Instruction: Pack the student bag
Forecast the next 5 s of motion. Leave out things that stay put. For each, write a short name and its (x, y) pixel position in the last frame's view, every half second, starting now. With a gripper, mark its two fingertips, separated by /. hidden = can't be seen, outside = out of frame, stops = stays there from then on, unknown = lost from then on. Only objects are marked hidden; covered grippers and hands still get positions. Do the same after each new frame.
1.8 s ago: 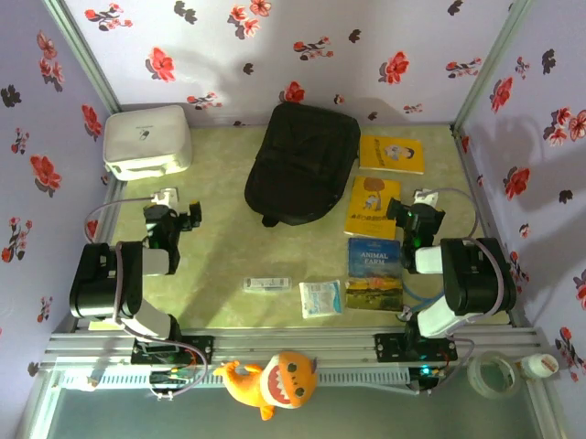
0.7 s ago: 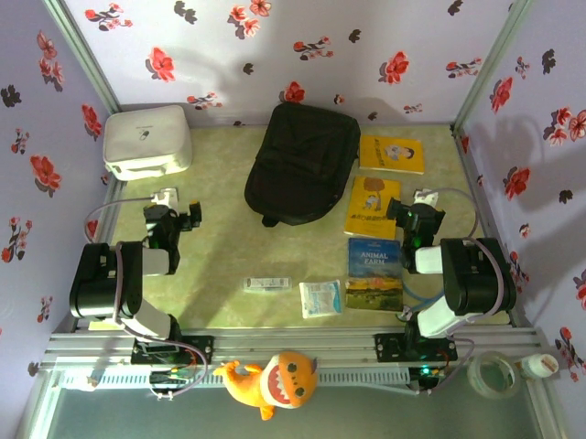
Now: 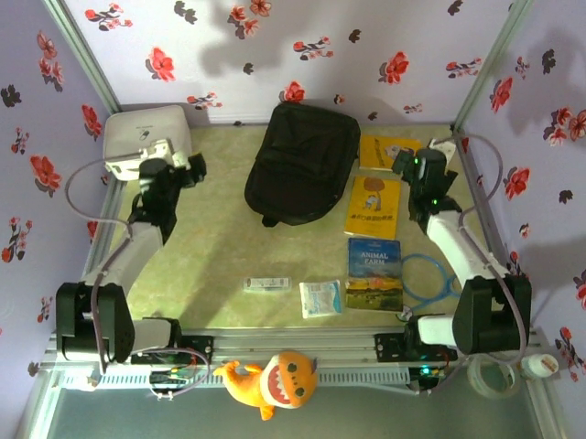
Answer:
black backpack: (303, 165) (303, 165) (283, 170) (266, 175) stops
robot's left gripper: (161, 163)/(194, 155) (256, 175)/(282, 168) (266, 191)/(287, 182) (226, 193)/(252, 183) (252, 200)/(272, 202) (266, 217)/(275, 219) (269, 219)/(275, 221) (267, 219)/(273, 221) (270, 218)/(270, 218) (271, 210)/(271, 210) (270, 211)/(270, 211)
robot's right gripper: (408, 157)/(440, 170) (350, 169)/(372, 182) (331, 172)/(345, 182) (301, 185)/(315, 195) (291, 207)/(299, 212) (292, 208)/(298, 212) (292, 208)/(298, 212) (292, 209)/(298, 213) (292, 209)/(298, 213) (292, 197)/(301, 204) (294, 199)/(296, 200)

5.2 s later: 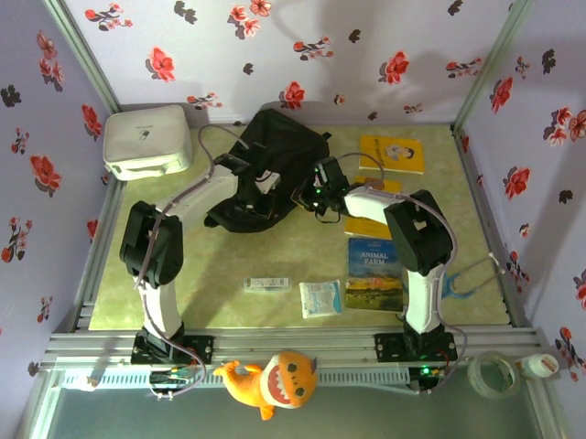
black backpack: (265, 172) (269, 171) (276, 169) (284, 172) (290, 176) (288, 175) (279, 172) (273, 170) (276, 171) stops
robot's left gripper: (265, 215)/(265, 215) (250, 224)/(250, 224) (239, 224)/(239, 224) (284, 217)/(284, 217) (303, 220)/(303, 220) (292, 223)/(292, 223) (269, 226)/(269, 226) (257, 225)/(257, 225) (276, 218)/(276, 218) (293, 222)/(293, 222) (293, 224)/(293, 224)
robot's right gripper: (296, 198)/(297, 200) (301, 197)/(303, 198) (310, 188)/(313, 190) (319, 188)/(331, 202) (319, 205)/(328, 219) (319, 204)/(323, 209) (318, 196)/(320, 198) (321, 189)/(323, 190) (327, 178)/(338, 187) (324, 199)/(338, 216) (317, 210)/(322, 217)

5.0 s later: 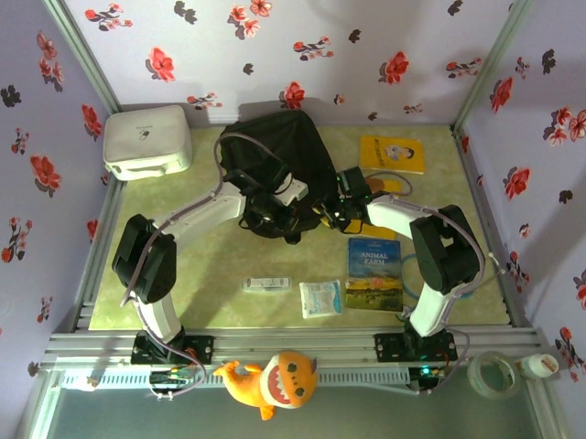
robot's left gripper: (293, 224)/(293, 224) (274, 228)/(274, 228) (263, 227)/(263, 227) (256, 229)/(256, 229) (256, 226)/(256, 226) (281, 224)/(281, 224) (285, 225)/(285, 225) (260, 221)/(260, 221) (258, 219)/(258, 219) (252, 210)/(252, 210) (243, 198)/(243, 198)
robot's right gripper: (317, 210)/(322, 218) (322, 210)/(325, 215) (323, 211)/(326, 214) (326, 211)/(329, 213) (328, 207)/(333, 211) (321, 205)/(332, 222) (317, 215)/(322, 225) (325, 216)/(328, 220) (329, 217)/(330, 218) stops

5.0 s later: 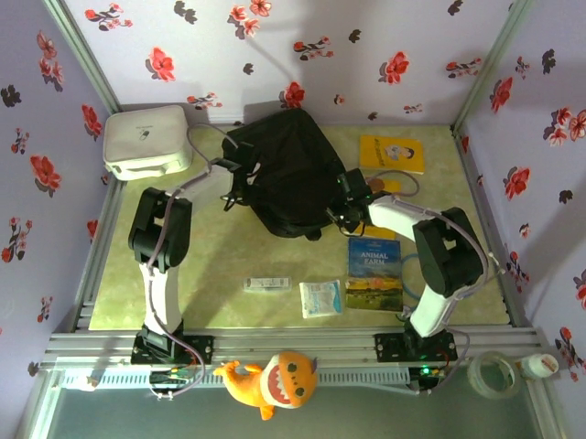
black backpack: (286, 172) (265, 164) stops
blue Animal Farm book: (375, 273) (375, 273) (375, 273) (375, 273) (375, 273) (369, 275) (365, 276) (365, 274) (362, 270) (347, 242) (328, 209)
robot's left gripper: (243, 198)/(243, 198) (215, 188)/(227, 189) (240, 175)/(272, 178) (300, 213)/(329, 216) (324, 243)/(350, 245) (335, 249)/(353, 249) (335, 254)/(349, 254) (337, 253)/(349, 252) (341, 243)/(349, 242) (340, 237)/(340, 237) (302, 176)/(302, 176)
robot's right gripper: (331, 215)/(333, 217) (294, 202)/(304, 210) (346, 183)/(366, 195) (375, 237)/(397, 249) (375, 249)/(401, 260) (370, 252)/(393, 263) (368, 250)/(388, 261) (368, 250)/(387, 261) (367, 247)/(383, 259) (366, 243)/(382, 256) (352, 198)/(369, 214)

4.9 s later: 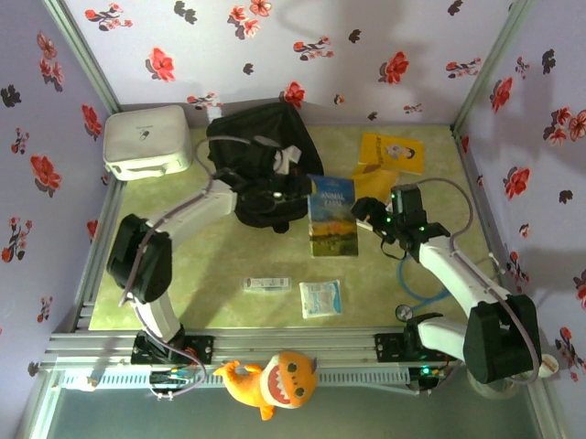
black backpack: (266, 164) (266, 164) (266, 164) (266, 164) (266, 164) (266, 164) (266, 164) (266, 164) (266, 164) (269, 166) (275, 172)
blue Animal Farm book: (331, 216) (316, 184) (300, 152) (294, 145) (302, 165) (338, 177) (349, 184) (352, 187) (352, 188) (362, 187) (341, 194)
robot's left gripper: (314, 191)/(314, 190) (277, 148)/(278, 148) (266, 134)/(267, 134) (259, 136)/(259, 135) (242, 163)/(253, 149) (245, 181)/(273, 188) (256, 193)/(273, 213) (261, 199)/(271, 215) (262, 199)/(265, 205) (265, 186)/(266, 188) (266, 169)/(267, 170)
robot's right gripper: (356, 209)/(375, 224) (336, 176)/(344, 196) (317, 164)/(319, 187) (320, 150)/(316, 161) (323, 167)/(324, 169) (359, 179)/(360, 181) (369, 187)/(370, 189) (370, 188)/(371, 190) (370, 189)/(371, 192) (379, 192)/(380, 194) (370, 193)/(371, 195)

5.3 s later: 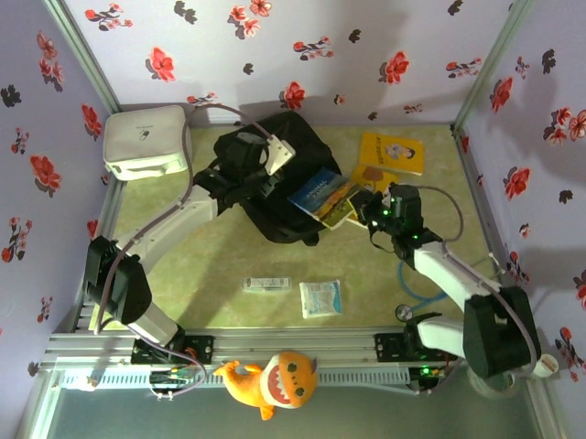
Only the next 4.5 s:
black backpack: (278, 177) (282, 176) (281, 175) (279, 174) (278, 174) (275, 178) (271, 183) (266, 189) stops
blue Animal Farm book: (328, 198) (309, 178) (290, 167) (275, 165) (272, 170) (274, 175) hidden hidden hidden hidden
yellow book with balloon drawing: (367, 198) (367, 198) (367, 198) (367, 198) (367, 198) (367, 198) (368, 199) (368, 200) (368, 209) (369, 223)
robot's left gripper: (276, 166)/(277, 167) (284, 166)/(285, 167) (285, 163)/(286, 164) (284, 163)/(285, 164) (280, 164)/(281, 165) (264, 167)/(265, 168) (231, 173)/(254, 183) (231, 184)/(261, 196) (261, 175)/(291, 185) (310, 196)/(336, 196)
robot's right gripper: (350, 198)/(350, 200) (333, 183)/(333, 185) (311, 175)/(311, 178) (291, 162)/(292, 165) (292, 171)/(295, 182) (313, 171)/(317, 183) (349, 181)/(362, 194) (338, 180)/(352, 191) (342, 206)/(356, 218) (372, 199)/(386, 210)

